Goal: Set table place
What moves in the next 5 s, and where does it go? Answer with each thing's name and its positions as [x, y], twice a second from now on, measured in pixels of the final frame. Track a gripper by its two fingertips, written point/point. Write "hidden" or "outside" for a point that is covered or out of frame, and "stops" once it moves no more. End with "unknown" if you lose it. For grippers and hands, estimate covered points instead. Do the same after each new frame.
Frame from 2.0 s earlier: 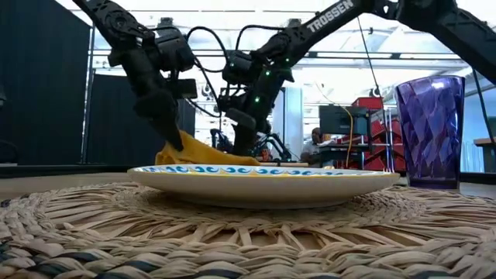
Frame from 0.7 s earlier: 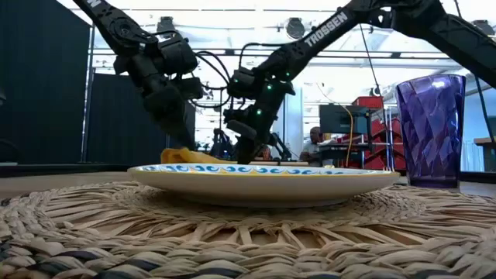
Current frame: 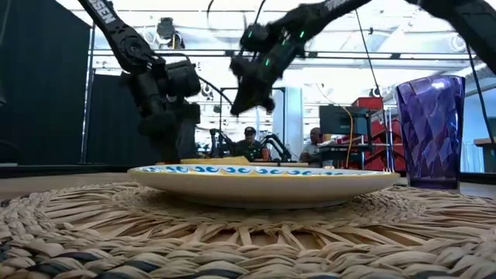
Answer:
yellow cloth napkin: [205, 165] [201, 164] [200, 164] [196, 164] [163, 165] [107, 166] [66, 172] [43, 171] [38, 161] stops
left gripper: [171, 166]/[177, 164] [170, 142]/[176, 140] [194, 144]/[199, 142] [202, 163]/[209, 161] [178, 172]/[186, 170] [132, 173]/[140, 172] [53, 179]/[62, 176] [29, 179]/[40, 176] [23, 169]/[40, 165] [28, 132]/[51, 135] outside
right gripper: [236, 116]/[231, 113] [276, 33]/[272, 29] [294, 19]/[290, 15] [308, 15]/[304, 11] outside [330, 4]/[326, 2] outside outside outside outside [298, 50]/[295, 47]

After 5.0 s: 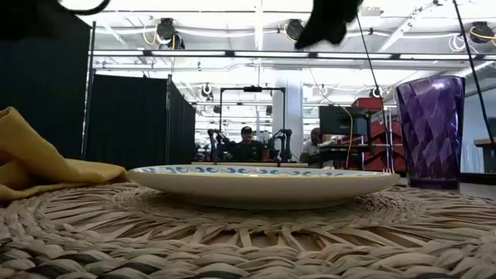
yellow cloth napkin: [37, 163] [37, 163] [37, 163] [41, 168] [45, 174] [42, 171] [39, 167] [37, 157] [41, 153] [39, 149] [36, 147]
left gripper: outside [0, 84]/[2, 81] [0, 102]/[17, 99] [3, 130]/[17, 127] [6, 158]/[18, 155] outside outside outside outside outside outside
right gripper: [298, 50]/[295, 47] [293, 91]/[289, 85] [292, 88]/[288, 84] [295, 90]/[291, 85] [298, 91]/[293, 86] [296, 95]/[291, 90] [285, 98]/[281, 93] [224, 102]/[224, 89] [119, 112]/[126, 89] [48, 142]/[49, 129] [6, 166]/[6, 158]

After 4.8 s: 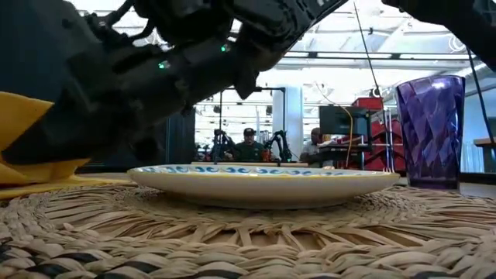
yellow cloth napkin: [37, 147] [33, 146] [29, 144] [34, 143] [41, 143] [41, 156] [42, 165] [42, 166] [43, 169] [46, 175] [47, 168]
white plate with blue and yellow pattern: [264, 185] [262, 185] [260, 185] [272, 184] [290, 185] stops
round woven placemat: [248, 230] [247, 230] [246, 230] [253, 230] [266, 230] stops
left gripper: outside outside outside outside outside outside outside [15, 107]/[31, 103] [10, 135]/[25, 131] [2, 183]/[14, 179] [0, 160]/[7, 157]
right gripper: [5, 160]/[3, 153] [9, 174]/[10, 167] [13, 188]/[17, 182] [40, 191]/[42, 185] [66, 190]/[68, 185] [71, 190]/[73, 185] stops

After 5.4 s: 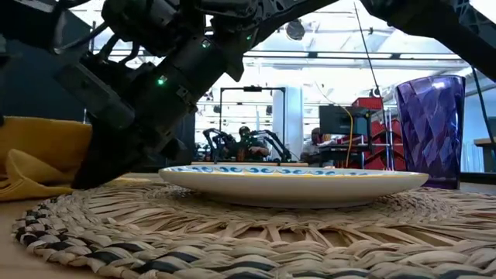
yellow cloth napkin: [47, 159] [44, 169] [46, 175] [47, 176] [55, 174] [59, 174] stops
left gripper: [0, 129]/[2, 126] [33, 145]/[47, 141] [38, 168]/[52, 161] [17, 170]/[34, 160] outside outside outside [15, 72]/[29, 71] [45, 93]/[58, 93] [82, 119]/[93, 121] [119, 145]/[128, 148]
right gripper: [72, 189]/[74, 184] [72, 189]/[75, 184] [73, 189]/[75, 184] [74, 189]/[76, 184] [85, 188]/[86, 182] [95, 171]/[94, 165] [117, 140]/[113, 134] [205, 100]/[200, 97] [272, 79]/[267, 75] [334, 62]/[329, 58] [396, 45]/[391, 41]

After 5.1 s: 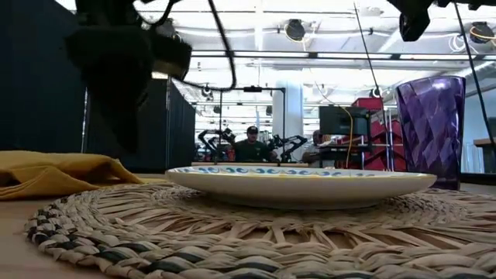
yellow cloth napkin: [59, 174] [59, 174] [59, 175] [64, 161] [73, 140] [78, 140] [81, 159] [82, 164] stops
left gripper: [126, 150]/[135, 153] [110, 164]/[118, 164] [94, 177]/[102, 175] [109, 158]/[116, 155] [136, 119]/[143, 117] [134, 109]/[141, 107] [142, 146]/[149, 145] [155, 160]/[162, 158] [159, 147]/[165, 145] [166, 119]/[171, 116] outside
right gripper: [408, 42]/[403, 38] [408, 43]/[403, 39] [408, 44]/[403, 40] [376, 34]/[374, 23] [325, 27]/[327, 8] [289, 53]/[288, 38] [287, 54]/[286, 38] [287, 57]/[286, 40] [288, 58]/[287, 41] [277, 61]/[275, 45] [239, 79]/[233, 65]

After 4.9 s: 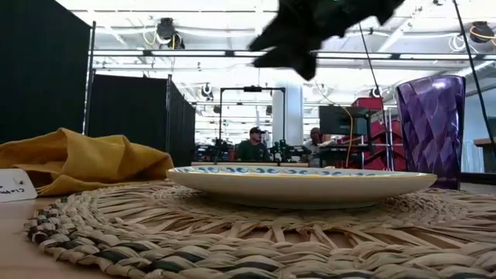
white plate with blue and yellow pattern: [301, 186] [301, 186] [301, 186] [301, 186] [301, 186] [301, 186] [303, 186] [309, 186] [315, 186] stops
right gripper: [253, 64]/[249, 48] [192, 133]/[182, 123] [170, 163]/[165, 156] [170, 160]/[167, 156] [177, 167]/[174, 162] [192, 172]/[187, 168] [194, 168]/[187, 164] [172, 151]/[165, 145] [149, 133]/[143, 127] [143, 131]/[137, 124] [141, 134]/[134, 126]

